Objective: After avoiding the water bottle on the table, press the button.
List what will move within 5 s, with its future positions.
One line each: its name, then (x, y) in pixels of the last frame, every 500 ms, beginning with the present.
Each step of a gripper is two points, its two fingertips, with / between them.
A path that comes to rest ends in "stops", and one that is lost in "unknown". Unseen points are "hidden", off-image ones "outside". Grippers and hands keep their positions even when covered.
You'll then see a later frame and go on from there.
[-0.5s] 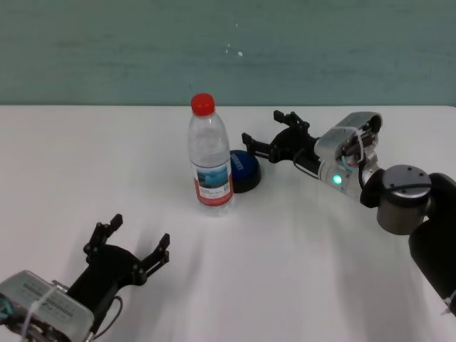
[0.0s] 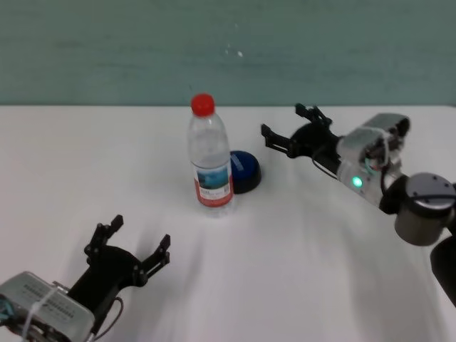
robot's right gripper: (260, 120)/(294, 101) (285, 120)/(320, 100) (310, 135)/(348, 115) (322, 150)/(361, 132) (314, 159)/(353, 143) (292, 174)/(331, 156) (279, 179)/(317, 160) (281, 180)/(319, 161) (289, 186)/(327, 166) (295, 191)/(334, 173) (296, 195)/(334, 178)

